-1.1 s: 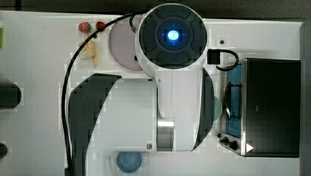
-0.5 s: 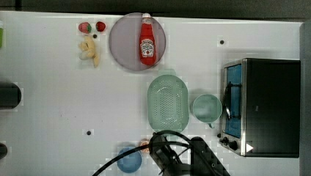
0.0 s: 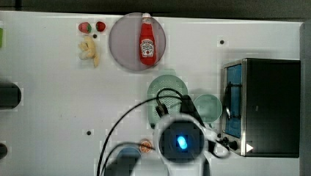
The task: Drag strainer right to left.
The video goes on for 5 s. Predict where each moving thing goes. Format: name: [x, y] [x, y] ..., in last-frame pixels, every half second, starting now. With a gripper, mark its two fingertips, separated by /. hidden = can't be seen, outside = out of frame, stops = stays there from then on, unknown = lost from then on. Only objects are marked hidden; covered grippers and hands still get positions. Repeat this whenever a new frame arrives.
green oval strainer: [168, 104] [168, 104] [168, 104] [167, 104] [158, 103] [144, 102] [127, 102] [110, 101] [98, 100] [82, 102] [67, 104]
gripper: [177, 141]/[164, 115] [164, 128]/[158, 107] [159, 115]/[156, 94] [154, 117]/[153, 98] [143, 116]/[141, 96] [133, 114]/[134, 95] [114, 114]/[113, 95] [105, 116]/[105, 97] [88, 108]/[88, 88] [68, 114]/[68, 94] [58, 113]/[59, 94]

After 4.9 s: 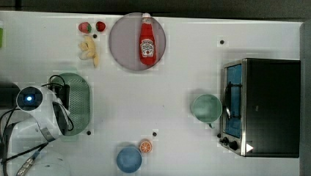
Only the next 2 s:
green oval strainer: [70, 104] [60, 103] [65, 101] stops
gripper: [57, 114]/[59, 95] [56, 112]/[57, 93] [59, 118]/[58, 97] [73, 86]/[62, 61] [187, 70]/[171, 39]

